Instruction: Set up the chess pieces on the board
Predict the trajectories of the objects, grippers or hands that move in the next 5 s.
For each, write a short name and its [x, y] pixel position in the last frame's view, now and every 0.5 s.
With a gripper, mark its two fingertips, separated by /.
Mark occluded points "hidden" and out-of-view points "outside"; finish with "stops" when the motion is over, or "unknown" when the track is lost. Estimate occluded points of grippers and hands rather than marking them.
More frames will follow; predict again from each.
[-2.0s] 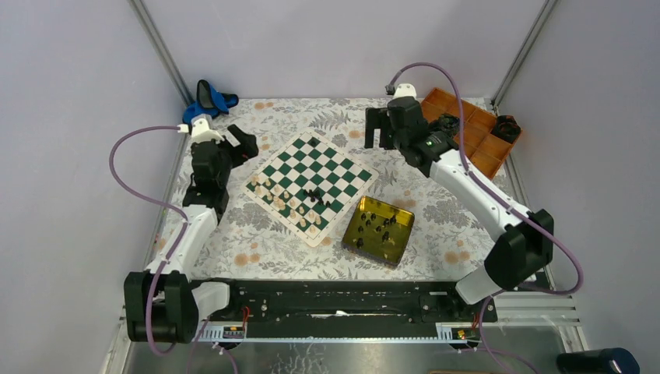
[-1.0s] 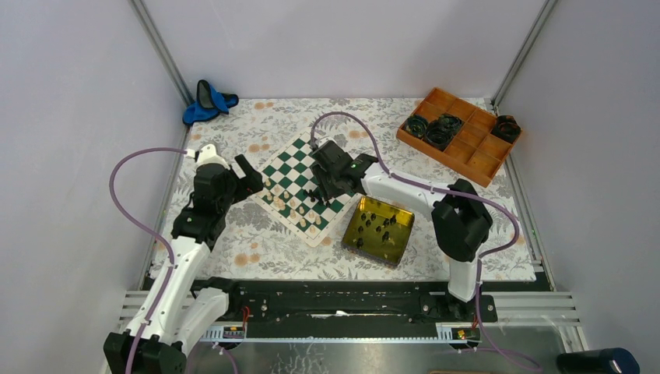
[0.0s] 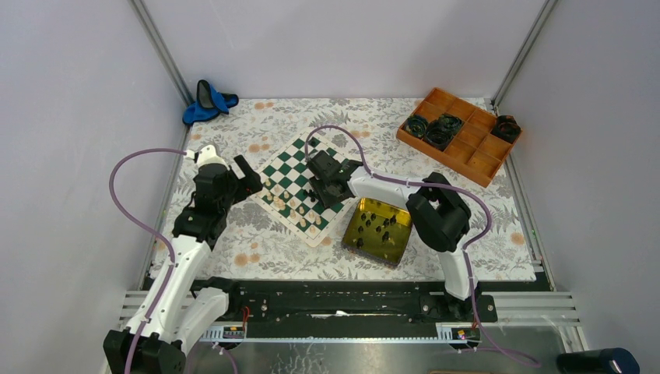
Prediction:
black chess pawn: [328, 204] [328, 204] [328, 204] [328, 203] [346, 187] [356, 181] [359, 181] [359, 181] hidden hidden hidden
right gripper: [325, 207]/[333, 202] [325, 206]/[332, 202] [326, 205]/[331, 202] [326, 204]/[331, 202] [343, 187]/[349, 185] [353, 182]/[360, 180] [355, 183]/[361, 181] [351, 183]/[363, 180] [333, 190]/[346, 186] [322, 195]/[334, 191] [315, 198]/[327, 195]

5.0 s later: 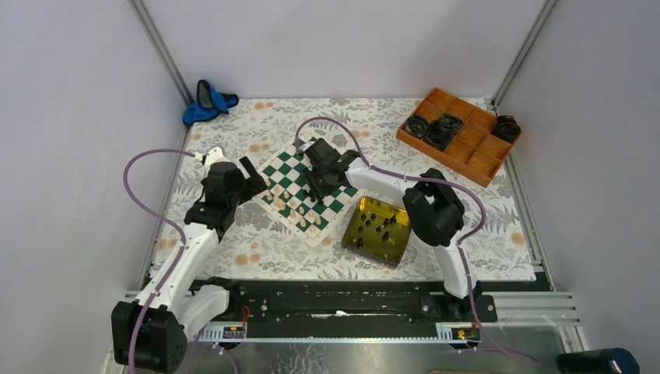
black chess piece: [321, 199] [321, 199] [321, 199] [329, 191] [343, 178] [358, 167] [363, 170] stops
right gripper: [315, 198]/[327, 195] [317, 201]/[326, 198] [318, 201]/[324, 199] [327, 193]/[332, 191] [340, 178]/[346, 177] [355, 167]/[361, 165] [360, 169]/[366, 167] [359, 172]/[367, 170] [357, 175]/[369, 172] [351, 171]/[366, 168] [333, 175]/[346, 172]

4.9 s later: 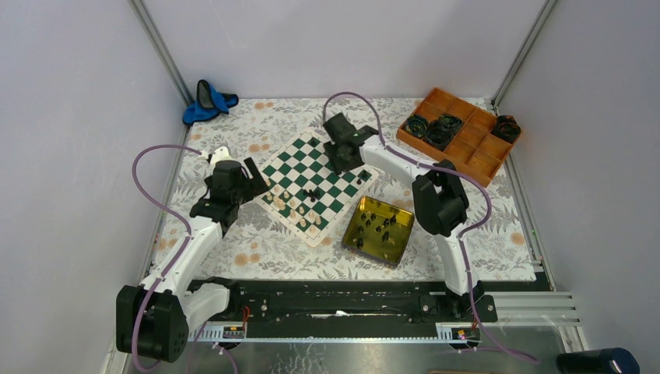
black chess piece: [317, 193] [317, 193] [317, 193] [317, 193] [317, 193] [317, 193] [317, 193] [319, 191] [332, 178] [347, 169] [354, 167]
right gripper: [335, 174]/[349, 170] [319, 187]/[331, 183] [314, 191]/[326, 187] [313, 195]/[324, 191] [313, 195]/[323, 191] [315, 195]/[322, 191] [316, 194]/[322, 191] [317, 192]/[324, 189] [330, 178]/[336, 176] [344, 169]/[350, 167] [351, 166]/[358, 164]

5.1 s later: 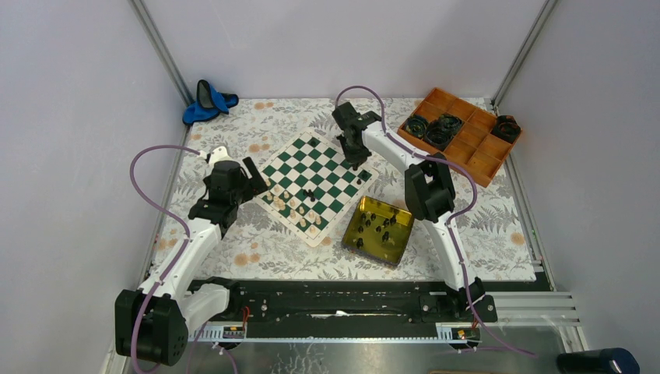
right gripper: [352, 166]/[358, 164] [352, 170]/[360, 168] [349, 168]/[363, 166] [340, 168]/[354, 166] [317, 187]/[329, 183] [309, 196]/[321, 193] [310, 200]/[320, 196] stops

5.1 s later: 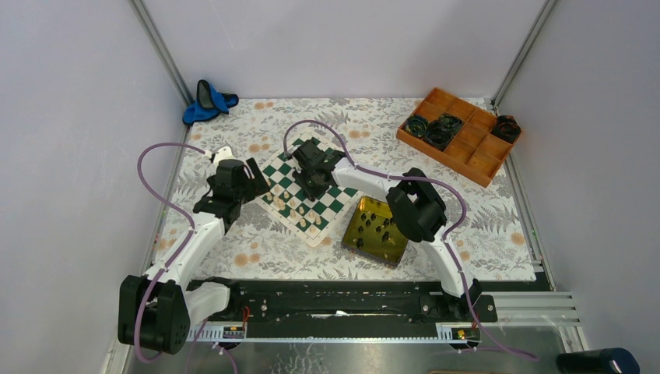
black chess pawn: [312, 197] [312, 197] [314, 198] [318, 199] [330, 191] [345, 178] [348, 176] [349, 177] [349, 177] [349, 177] hidden
right gripper: [310, 198]/[317, 196] [310, 199]/[317, 197] [312, 200]/[318, 198] [316, 200]/[321, 198] [328, 191]/[333, 190] [342, 178]/[348, 177] [345, 176]/[351, 174] [345, 177]/[352, 175] [340, 176]/[353, 173] [323, 180]/[336, 175] [308, 191]/[320, 187]

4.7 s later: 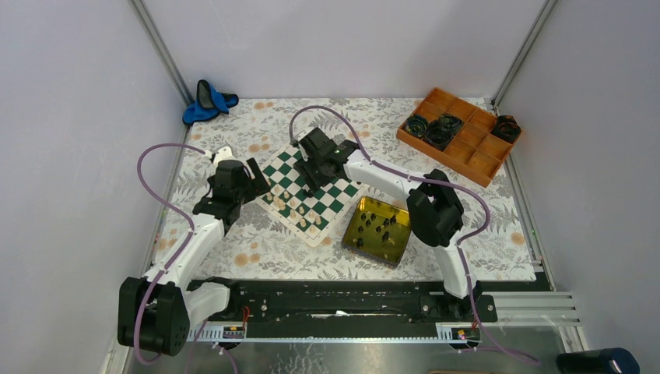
black chess piece: [309, 192] [309, 192] [309, 192] [309, 192] [309, 192] [309, 192] [309, 192] [312, 189] [324, 178] [339, 162] [344, 161]
right gripper: [310, 189]/[323, 185] [306, 193]/[318, 189] [307, 193]/[316, 189] [307, 193]/[315, 189] [308, 192]/[314, 190] [308, 192]/[313, 190] [308, 192]/[313, 190] [311, 189]/[316, 187] [322, 178]/[327, 176] [337, 162]/[342, 160] [342, 161]/[347, 158]

